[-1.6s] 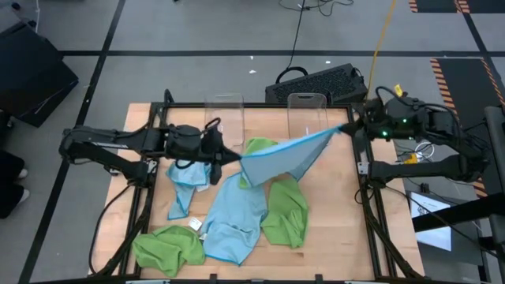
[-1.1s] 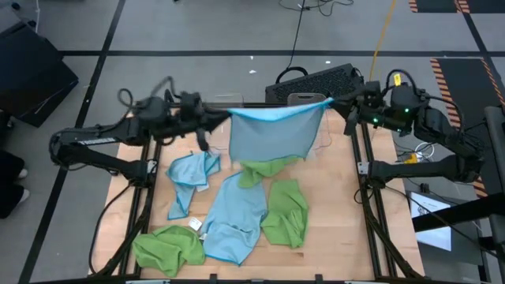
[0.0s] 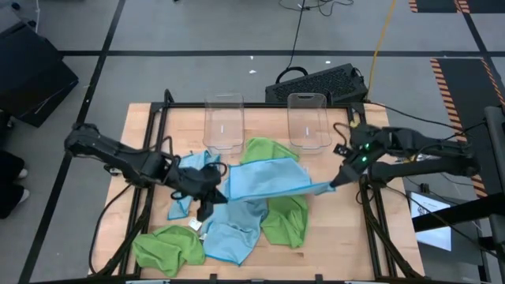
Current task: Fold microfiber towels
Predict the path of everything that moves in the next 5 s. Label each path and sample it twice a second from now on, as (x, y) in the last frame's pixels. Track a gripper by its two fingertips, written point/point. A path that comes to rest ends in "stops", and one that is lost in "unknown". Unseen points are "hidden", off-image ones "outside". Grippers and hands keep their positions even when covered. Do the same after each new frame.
light blue microfiber towel: (271, 179) (269, 190) (266, 200) (264, 211) (265, 211) (266, 213) (267, 211) (267, 208) stops
robot's left gripper: (225, 204)/(225, 204) (219, 231)/(219, 232) (215, 245)/(215, 245) (208, 246)/(208, 246) (214, 233)/(214, 233) (222, 224)/(222, 224) (227, 200)/(227, 200) (226, 187)/(226, 188) (226, 191)/(226, 191) (225, 198)/(226, 198) (221, 191)/(221, 191)
robot's right gripper: (331, 188)/(331, 188) (329, 220)/(329, 220) (333, 233)/(333, 233) (327, 236)/(327, 236) (325, 235)/(325, 235) (320, 220)/(320, 220) (316, 208)/(316, 208) (314, 204)/(314, 204) (313, 203)/(313, 203) (312, 200)/(312, 200) (312, 197)/(312, 197)

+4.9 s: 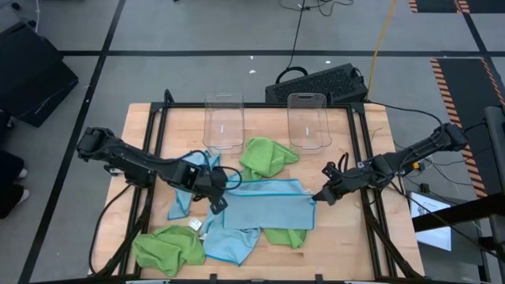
robot's left gripper: (222, 193)/(222, 193) (223, 188)/(223, 189) (223, 189)/(223, 190) (220, 186)/(221, 187) (221, 184)/(225, 189) (228, 176)/(235, 182) (230, 167)/(240, 173) (236, 176)/(246, 182) (241, 177)/(247, 180) (244, 179)/(247, 181) (243, 183)/(243, 183)

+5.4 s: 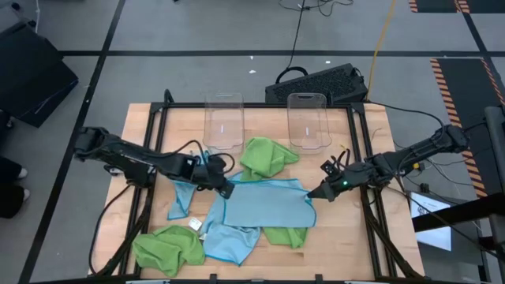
light blue microfiber towel: (267, 204) (265, 205) (264, 206) (264, 184) (266, 156) (271, 141) (269, 156) (267, 167) (266, 161) (263, 154) (263, 154)
robot's left gripper: (228, 185)/(228, 185) (229, 203)/(229, 203) (226, 230)/(226, 230) (232, 206)/(232, 206) (213, 130)/(213, 130) (221, 121)/(221, 121) (223, 150)/(223, 150) (221, 164)/(221, 164) (220, 151)/(220, 151) (218, 135)/(218, 135) (218, 142)/(218, 143)
robot's right gripper: (307, 195)/(307, 195) (308, 197)/(308, 197) (318, 215)/(318, 215) (307, 186)/(307, 186) (320, 128)/(320, 128) (325, 113)/(325, 113) (314, 137)/(314, 137) (319, 162)/(319, 162) (310, 147)/(310, 147) (317, 125)/(317, 125) (317, 131)/(317, 131)

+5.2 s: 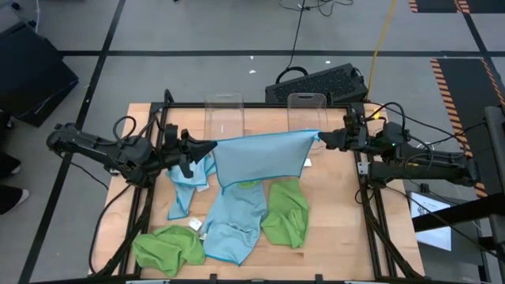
light blue microfiber towel: (264, 155) (262, 147) (260, 130) (263, 156) (263, 178) (256, 186) (250, 194) (251, 201) (254, 213) (257, 220) (264, 227)
robot's left gripper: (218, 143)/(218, 143) (217, 123)/(217, 123) (213, 102)/(213, 102) (225, 155)/(225, 155) (217, 184)/(217, 184) (207, 188)/(207, 188) (204, 193)/(204, 193) (199, 213)/(199, 213) (200, 241)/(200, 241) (207, 254)/(207, 254) (215, 257)/(215, 257)
robot's right gripper: (317, 133)/(317, 133) (315, 114)/(315, 114) (314, 99)/(314, 99) (307, 142)/(307, 142) (306, 170)/(306, 170) (300, 179)/(300, 179) (291, 203)/(291, 203) (301, 223)/(301, 223) (313, 240)/(313, 240) (324, 254)/(324, 254) (334, 262)/(334, 262)

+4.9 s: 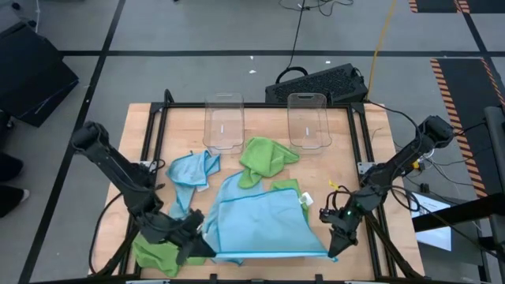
robot's left gripper: (212, 260)/(212, 260) (216, 253)/(216, 253) (221, 232)/(221, 232) (218, 224)/(218, 224) (218, 224)/(218, 224) (216, 217)/(216, 217) (216, 214)/(216, 214) (211, 209)/(217, 216) (206, 209)/(214, 215) (209, 204)/(220, 211) (213, 205)/(221, 212)
robot's right gripper: (334, 262)/(334, 262) (335, 262)/(335, 262) (329, 255)/(329, 255) (315, 230)/(315, 230) (301, 200)/(301, 200) (301, 193)/(301, 193) (301, 194)/(301, 193) (298, 194)/(302, 189) (290, 193)/(294, 190) stops

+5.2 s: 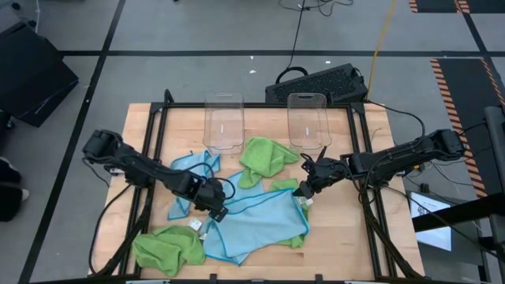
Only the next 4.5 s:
robot's left gripper: (211, 207)/(218, 213) (210, 212)/(217, 218) (215, 216)/(215, 216) (215, 200)/(215, 201) (215, 199)/(215, 199) stops

